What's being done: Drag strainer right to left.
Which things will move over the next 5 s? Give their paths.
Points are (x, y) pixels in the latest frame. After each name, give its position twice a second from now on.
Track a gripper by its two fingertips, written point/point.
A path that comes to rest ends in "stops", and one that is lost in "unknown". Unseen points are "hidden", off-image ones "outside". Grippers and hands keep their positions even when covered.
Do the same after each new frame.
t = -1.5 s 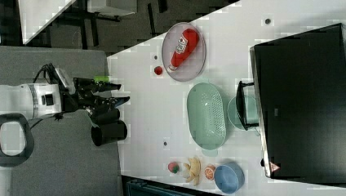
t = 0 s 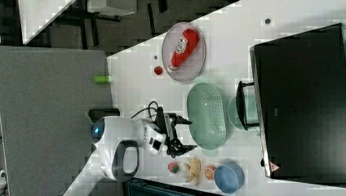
green oval strainer: (207, 116) (205, 115) (204, 115) (199, 114) (190, 113) (181, 112) (174, 114) (167, 115) (159, 116) (152, 116) (149, 118)
black robot gripper: (192, 122)/(197, 146) (195, 115)/(199, 138) (198, 108)/(201, 130) (194, 105)/(197, 126) (186, 104)/(189, 124) (178, 103)/(180, 122) (173, 107)/(175, 126) (166, 108)/(168, 126) (158, 107)/(159, 125) (150, 106)/(151, 124) (149, 111)/(150, 129)

